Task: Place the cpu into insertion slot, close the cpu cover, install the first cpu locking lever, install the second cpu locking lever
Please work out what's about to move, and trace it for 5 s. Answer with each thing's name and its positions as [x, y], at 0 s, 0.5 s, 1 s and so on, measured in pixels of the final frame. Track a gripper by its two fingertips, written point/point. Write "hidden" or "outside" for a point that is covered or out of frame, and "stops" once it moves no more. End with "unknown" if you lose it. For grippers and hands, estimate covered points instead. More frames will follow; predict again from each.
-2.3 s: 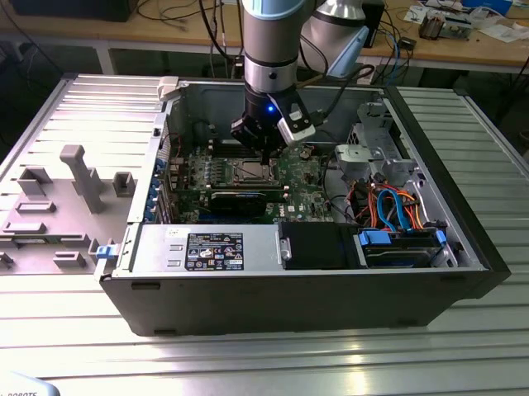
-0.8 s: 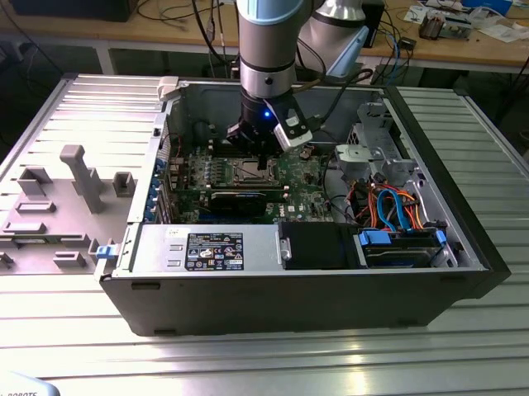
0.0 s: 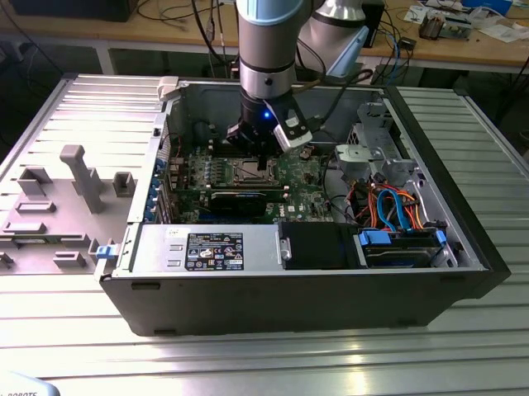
gripper: [263, 168]/[262, 168] [263, 170]/[262, 170] [261, 172]/[261, 172] [261, 174]/[261, 174] [261, 174]/[261, 174] [261, 174]/[261, 174] [259, 173]/[258, 173] [254, 174]/[253, 174] [243, 178]/[243, 178] [240, 182]/[239, 182] [238, 182]/[238, 182]

